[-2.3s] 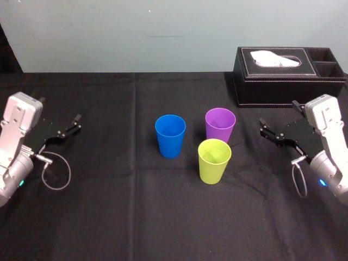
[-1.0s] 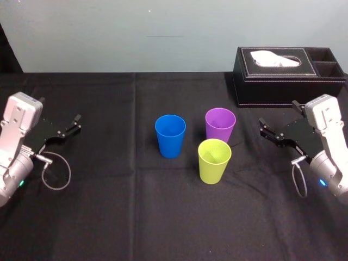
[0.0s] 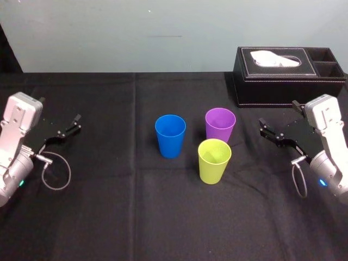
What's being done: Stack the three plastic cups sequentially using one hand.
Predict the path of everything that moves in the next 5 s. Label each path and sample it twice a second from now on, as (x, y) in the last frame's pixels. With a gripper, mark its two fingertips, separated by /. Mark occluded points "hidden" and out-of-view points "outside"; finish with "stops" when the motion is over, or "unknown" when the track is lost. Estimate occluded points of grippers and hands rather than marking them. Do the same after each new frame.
lime green plastic cup: (214, 160) (214, 160) (214, 160) (214, 160) (214, 160) (214, 160) (214, 160) (214, 160) (213, 160) (218, 154) (215, 141)
robot's right gripper: (261, 119)/(292, 104) (261, 119)/(292, 104) (262, 123)/(292, 108) (247, 153)/(274, 136) (222, 176)/(246, 155) (208, 172)/(232, 151) (201, 169)/(226, 149) (198, 165)/(222, 146) (200, 163)/(219, 149) (201, 163)/(219, 149) (205, 144)/(223, 131)

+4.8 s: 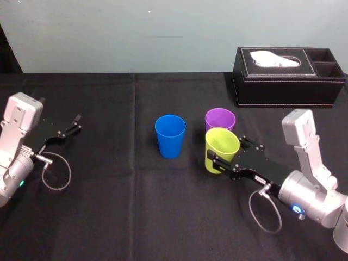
lime green plastic cup: (221, 150) (206, 128) (192, 109) (181, 104) (173, 102) (171, 107) (169, 112) (170, 120) (171, 130) stops
robot's right gripper: (208, 151)/(226, 138) (193, 130)/(210, 115) (180, 110)/(196, 96) (169, 104)/(186, 90) (161, 104)/(178, 89) (159, 108)/(175, 94) (158, 115)/(173, 101) (157, 116)/(175, 101) (156, 118)/(177, 99) (181, 135)/(206, 115) (203, 150)/(231, 133)

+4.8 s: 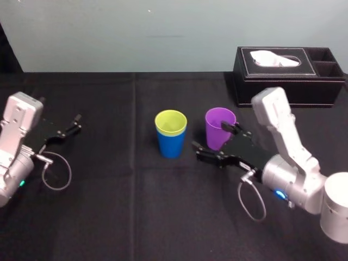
purple plastic cup: (220, 128) (220, 128) (220, 128) (220, 128) (220, 128) (220, 128) (219, 127) (219, 127) (212, 113) (206, 99) (199, 85)
robot's right gripper: (192, 143)/(219, 125) (209, 154)/(238, 138) (217, 153)/(246, 139) (216, 145)/(244, 133) (214, 136)/(242, 125) (209, 134)/(236, 124) (202, 129)/(228, 119) (200, 128)/(226, 118) (204, 126)/(223, 119) (194, 113)/(212, 102) (182, 88)/(201, 76)

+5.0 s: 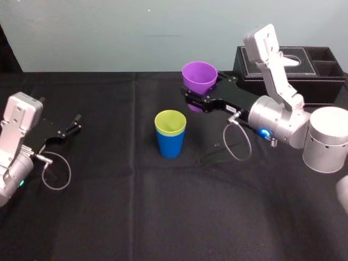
purple plastic cup: (199, 85) (187, 87) (174, 89) (169, 94) (169, 99) (169, 103) (169, 107) (169, 113) (169, 120) (169, 123) (169, 123)
robot's right gripper: (182, 88)/(201, 76) (165, 85)/(184, 73) (154, 89)/(172, 77) (152, 97)/(170, 85) (152, 105)/(169, 93) (151, 106)/(168, 94) (152, 113)/(169, 101) (152, 114)/(170, 101) (149, 115)/(173, 99) (168, 101)/(196, 86) (207, 112)/(236, 104)

